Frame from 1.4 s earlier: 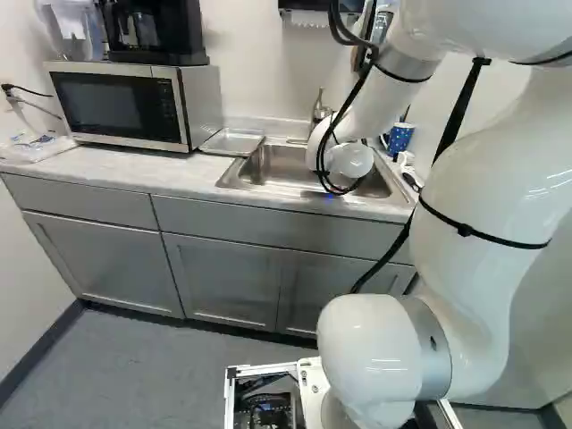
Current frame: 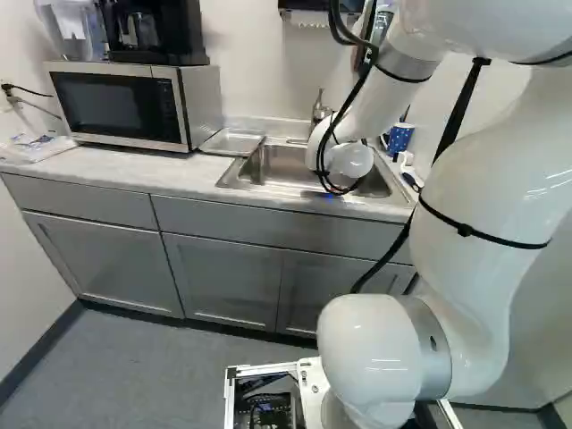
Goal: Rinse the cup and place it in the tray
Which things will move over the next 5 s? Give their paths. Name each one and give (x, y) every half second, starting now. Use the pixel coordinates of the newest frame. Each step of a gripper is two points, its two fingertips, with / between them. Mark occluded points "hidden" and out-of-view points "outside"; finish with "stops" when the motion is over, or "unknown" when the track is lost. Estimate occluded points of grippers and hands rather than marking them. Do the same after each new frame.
dark blue cup: hidden hidden hidden hidden hidden (282, 135) (274, 130) (271, 127) (267, 123) (265, 122) (263, 120)
black robot gripper: (313, 150)/(333, 152) (308, 149)/(328, 151) (303, 148)/(323, 150) (297, 146)/(317, 148) (284, 139)/(304, 141) (273, 131)/(292, 133) (265, 124)/(284, 126) (262, 119)/(281, 123) (258, 113)/(278, 120) (257, 109)/(276, 119) (259, 106)/(274, 121)

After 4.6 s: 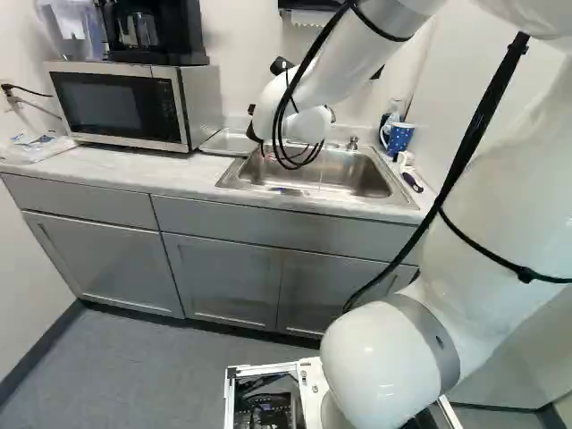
dark blue cup: (265, 122) (263, 120) (262, 118) (260, 116) stops
black robot gripper: (257, 108)/(275, 120) (259, 106)/(273, 121) (261, 104)/(271, 123) (263, 103)/(269, 123) stops

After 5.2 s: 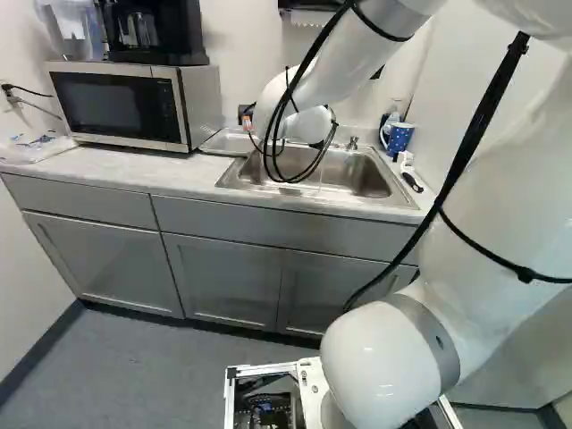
dark blue cup: (260, 113) (260, 115) (261, 117) (262, 119) (264, 121) (265, 122) (266, 122) (262, 119) (253, 115) (246, 114) (244, 119)
black robot gripper: (266, 103)/(265, 123) (264, 103)/(269, 123) (262, 104)/(271, 123) (260, 105)/(273, 122) (257, 107)/(274, 121) (257, 110)/(276, 118) (256, 114)/(277, 115) (251, 113)/(273, 114) (242, 110)/(263, 111) (236, 110)/(257, 111) (233, 116)/(254, 117)

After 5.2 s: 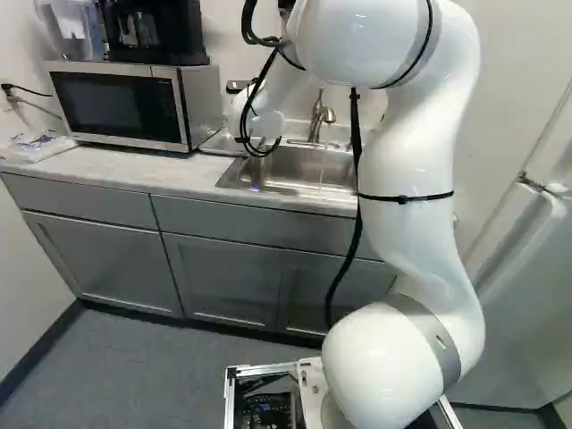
black robot gripper: (231, 119)/(253, 120) (232, 123)/(254, 124) (232, 125)/(254, 125) (229, 126)/(255, 127) (226, 124)/(259, 125) (227, 117)/(259, 118) (228, 107)/(260, 108) (231, 98)/(264, 100) (235, 89)/(267, 91) (244, 81)/(276, 83) (257, 74)/(289, 75)

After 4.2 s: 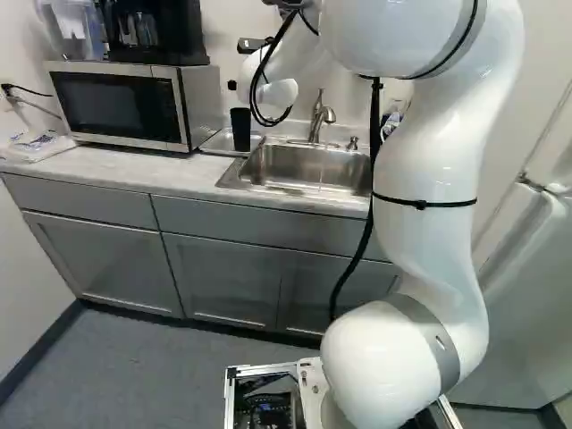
black robot gripper: (236, 86)/(268, 88) (249, 78)/(281, 80) (262, 71)/(294, 72) (273, 68)/(305, 70) (282, 73)/(313, 75) (290, 78)/(319, 80) (301, 84)/(317, 86) (309, 88)/(314, 88) (310, 88)/(315, 88) (315, 88)/(320, 88) (317, 93)/(322, 93)

